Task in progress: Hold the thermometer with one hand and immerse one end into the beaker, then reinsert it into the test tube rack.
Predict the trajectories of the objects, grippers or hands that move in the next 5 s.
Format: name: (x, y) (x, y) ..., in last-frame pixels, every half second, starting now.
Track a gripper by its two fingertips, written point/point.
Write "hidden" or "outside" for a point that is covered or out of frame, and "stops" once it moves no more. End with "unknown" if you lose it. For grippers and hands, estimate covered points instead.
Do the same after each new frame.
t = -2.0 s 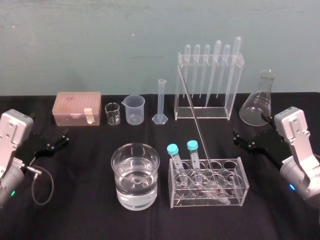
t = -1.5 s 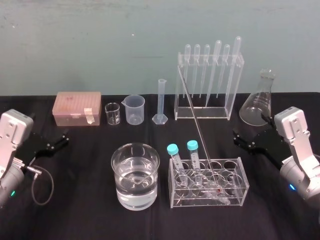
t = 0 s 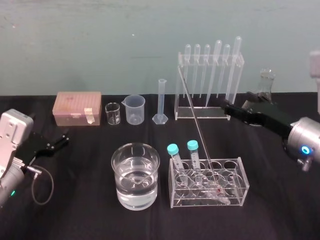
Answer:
glass thermometer with red bulb: (199, 128) (199, 128) (199, 128) (199, 128) (199, 128) (199, 128) (200, 128) (201, 116) (210, 112) (215, 89) (202, 46)
robot's right gripper: (216, 99)/(239, 93) (186, 96)/(207, 84) (169, 99)/(189, 85) (166, 103)/(186, 89) (168, 102)/(185, 89) (173, 98)/(181, 92) (178, 96)/(179, 95) (183, 83)/(185, 82) (199, 79)/(201, 78) (206, 60)/(208, 59) outside

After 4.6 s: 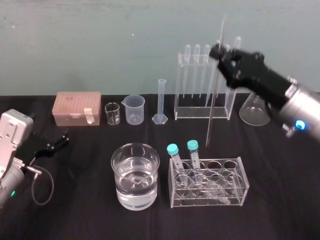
glass thermometer with red bulb: (215, 83) (198, 37) (134, 54) (124, 86) (121, 104) (123, 114) (126, 124) (127, 128) stops
robot's right gripper: (207, 46)/(209, 45) outside (116, 9)/(117, 7) (98, 57)/(99, 55) (101, 83)/(102, 82) (106, 97)/(107, 95) (106, 98)/(107, 96) (107, 98)/(108, 96) (107, 99)/(107, 97) stops

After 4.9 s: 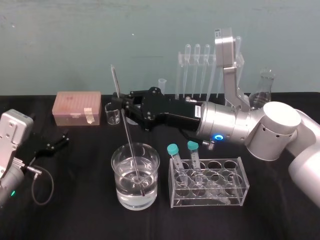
glass thermometer with red bulb: (128, 130) (128, 131) (128, 132) (127, 133) (127, 133) (128, 133) (128, 132) (127, 120) (138, 65) (172, 47) (216, 69)
robot's right gripper: (106, 101)/(107, 99) (106, 102)/(107, 100) (106, 103)/(107, 101) (106, 104)/(107, 102) (106, 104)/(107, 102) (106, 104)/(107, 102) (107, 103)/(108, 101) (107, 100)/(108, 98) (113, 19)/(114, 17) outside (215, 35)/(217, 34)

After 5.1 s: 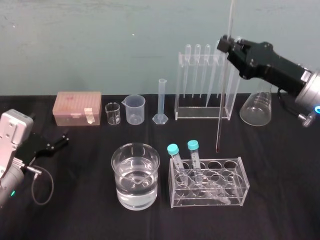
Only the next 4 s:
glass thermometer with red bulb: (225, 74) (219, 95) (214, 111) (211, 120) (210, 122) (210, 120) (198, 128) stops
robot's right gripper: (215, 42)/(216, 41) (206, 64)/(208, 63) (202, 79)/(203, 78) (199, 92)/(200, 90) (197, 93)/(199, 92) (194, 94)/(199, 88) (189, 98)/(202, 84) (199, 84)/(221, 70) (237, 125)/(264, 116)

